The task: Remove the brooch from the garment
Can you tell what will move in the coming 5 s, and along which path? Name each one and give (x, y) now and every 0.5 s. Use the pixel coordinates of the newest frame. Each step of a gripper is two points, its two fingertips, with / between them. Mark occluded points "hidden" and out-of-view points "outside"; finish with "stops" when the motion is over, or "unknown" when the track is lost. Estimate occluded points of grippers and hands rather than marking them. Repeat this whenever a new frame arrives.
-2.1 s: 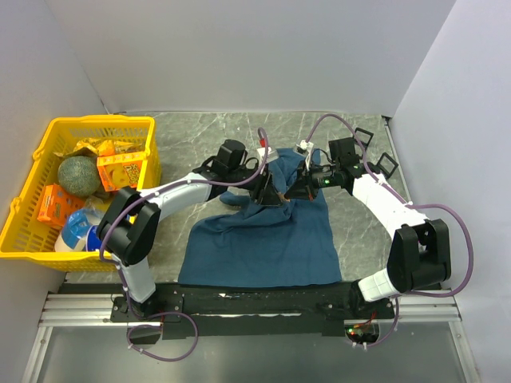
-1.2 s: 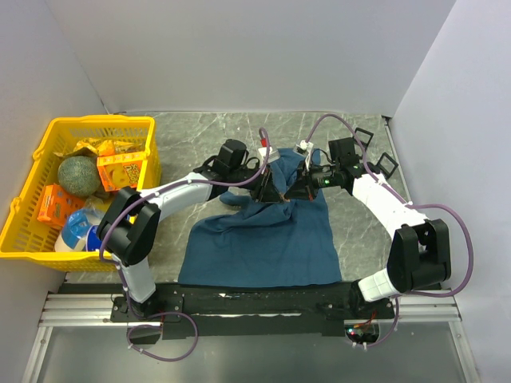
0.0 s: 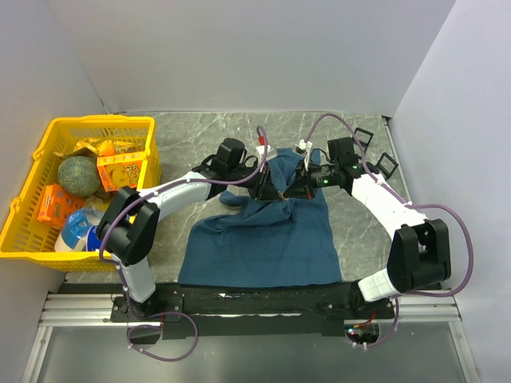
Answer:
gold leaf brooch: (283, 196) (281, 196) (280, 196) (280, 189) (279, 178) (278, 174) (277, 174) (276, 175) (276, 164) (282, 157) (286, 168)
robot's left gripper: (280, 196)/(281, 198) (278, 195)/(279, 197) (273, 188)/(275, 191) (272, 186)/(275, 192) (271, 185)/(275, 192) (268, 179)/(273, 188) (268, 181)/(272, 187) (273, 188)/(273, 188) (273, 191)/(273, 191) (269, 187)/(269, 187) (253, 175)/(253, 175)
robot's right gripper: (284, 194)/(284, 194) (284, 194)/(284, 194) (284, 195)/(284, 195) (284, 188)/(284, 188) (284, 174)/(284, 174) (285, 174)/(285, 174) (285, 175)/(285, 175) (283, 176)/(283, 176) (281, 163)/(281, 163) (286, 156)/(286, 156) (292, 166)/(292, 166)

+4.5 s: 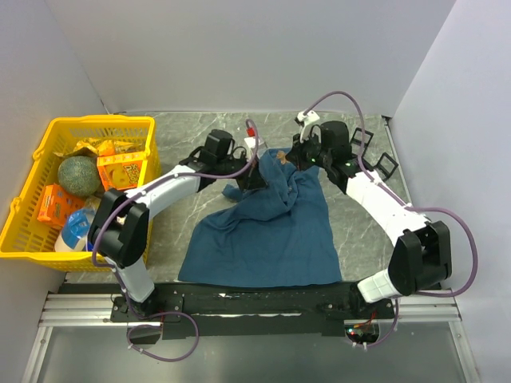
gold leaf brooch: (282, 156) (286, 169) (282, 188) (277, 203) (275, 207) (276, 206) (276, 206) (277, 204) stops
robot's left gripper: (267, 186)/(267, 186) (253, 175)/(253, 175) (248, 158)/(258, 178) (262, 180)/(259, 203) (275, 197)/(269, 215) (277, 199)/(272, 214) (277, 201)/(273, 213) (280, 205)/(278, 211) (281, 203)/(279, 207) stops
robot's right gripper: (287, 156)/(287, 156) (292, 168)/(292, 168) (289, 184)/(289, 184) (281, 202)/(281, 202) stops

